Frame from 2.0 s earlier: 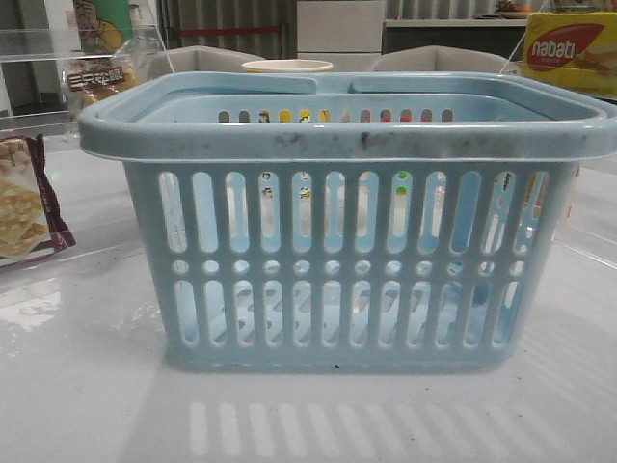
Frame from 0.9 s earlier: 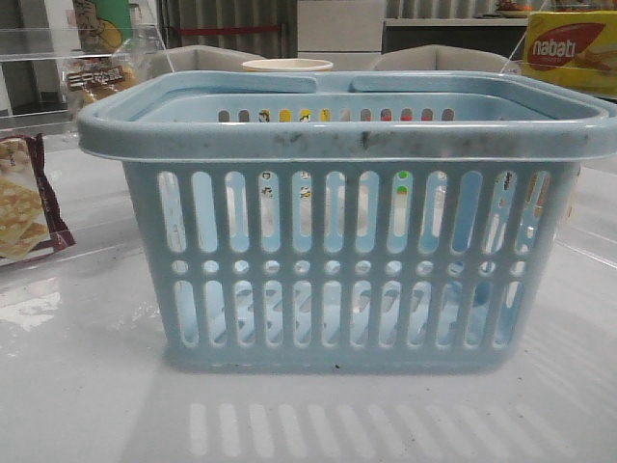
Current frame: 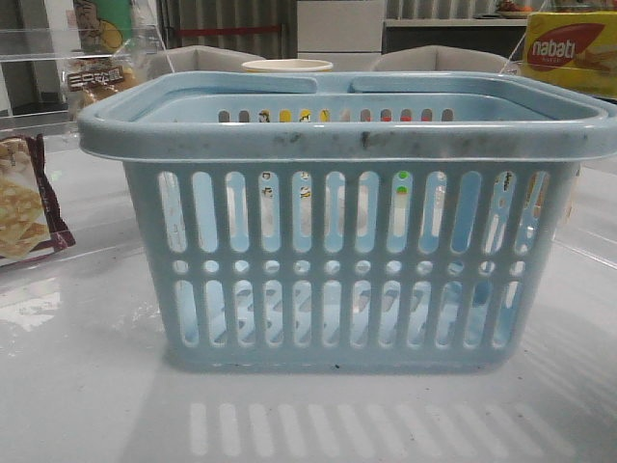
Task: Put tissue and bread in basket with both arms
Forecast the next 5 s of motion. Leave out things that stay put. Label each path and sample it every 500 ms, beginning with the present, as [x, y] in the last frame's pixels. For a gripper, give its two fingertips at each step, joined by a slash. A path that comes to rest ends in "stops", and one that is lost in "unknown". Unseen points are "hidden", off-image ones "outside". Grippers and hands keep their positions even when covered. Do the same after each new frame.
black and white tissue pack: hidden hidden hidden hidden hidden hidden hidden [482, 21] [388, 186] [409, 266] [416, 275]
robot's right gripper: outside outside outside outside outside outside outside outside [381, 20]/[430, 22] outside outside

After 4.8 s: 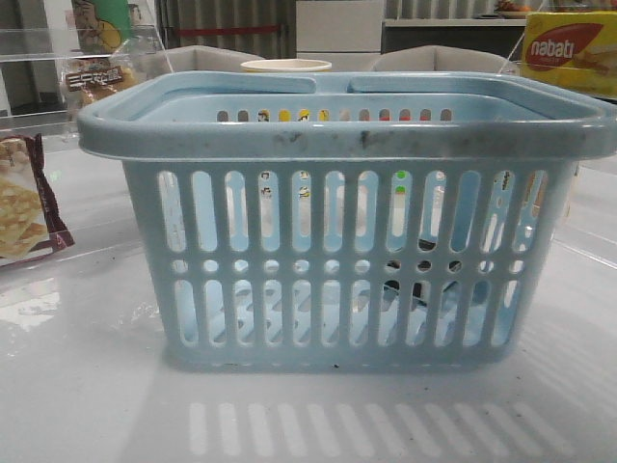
bread in clear wrapper: [100, 85] [100, 85] [100, 85] [99, 85] [98, 85] [115, 38] [208, 14] [266, 160] [275, 251] stops
robot's left gripper: outside outside outside/[7, 6] [25, 59]/[82, 61] [57, 81]/[95, 83] [69, 2]/[81, 2] outside outside outside outside outside

